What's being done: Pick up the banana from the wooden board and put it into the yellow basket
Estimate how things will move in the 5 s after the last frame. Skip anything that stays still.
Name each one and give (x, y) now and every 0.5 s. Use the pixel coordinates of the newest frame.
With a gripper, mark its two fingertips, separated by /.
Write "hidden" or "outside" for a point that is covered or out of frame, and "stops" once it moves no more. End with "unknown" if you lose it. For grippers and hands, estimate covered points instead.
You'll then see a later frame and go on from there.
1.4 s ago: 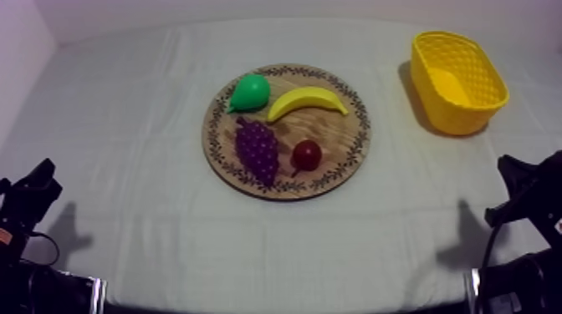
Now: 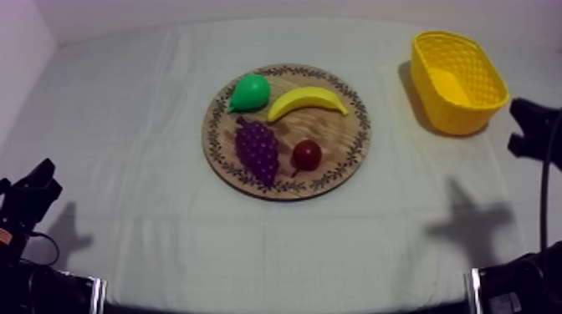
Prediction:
yellow toy banana: (307, 100) (307, 100) (307, 100) (307, 100) (307, 100) (307, 100) (307, 100) (305, 100) (311, 81) (317, 62) (336, 41)
robot's right gripper: (512, 102)/(513, 102) (454, 18)/(454, 18) (372, 66)/(372, 65) (341, 76)/(341, 62) (341, 93)/(339, 41) (323, 107)/(319, 59) (307, 106)/(306, 65) (307, 108)/(306, 70) (309, 108)/(310, 85) (310, 83)/(312, 64) (346, 45)/(351, 27)

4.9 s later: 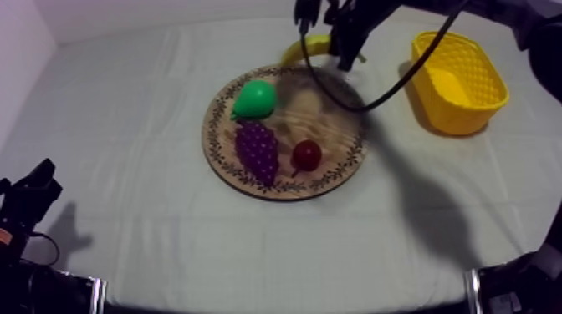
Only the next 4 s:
yellow toy banana: (321, 47) (395, 16) (446, 34) (459, 72) (457, 83) (452, 88) stops
robot's right gripper: (333, 55)/(338, 36) (407, 19)/(416, 4) (458, 44)/(469, 31) (465, 78)/(477, 66) (470, 70)/(477, 64) (491, 42)/(492, 42) (501, 109)/(502, 109) (504, 165)/(505, 165) (512, 159)/(512, 159)

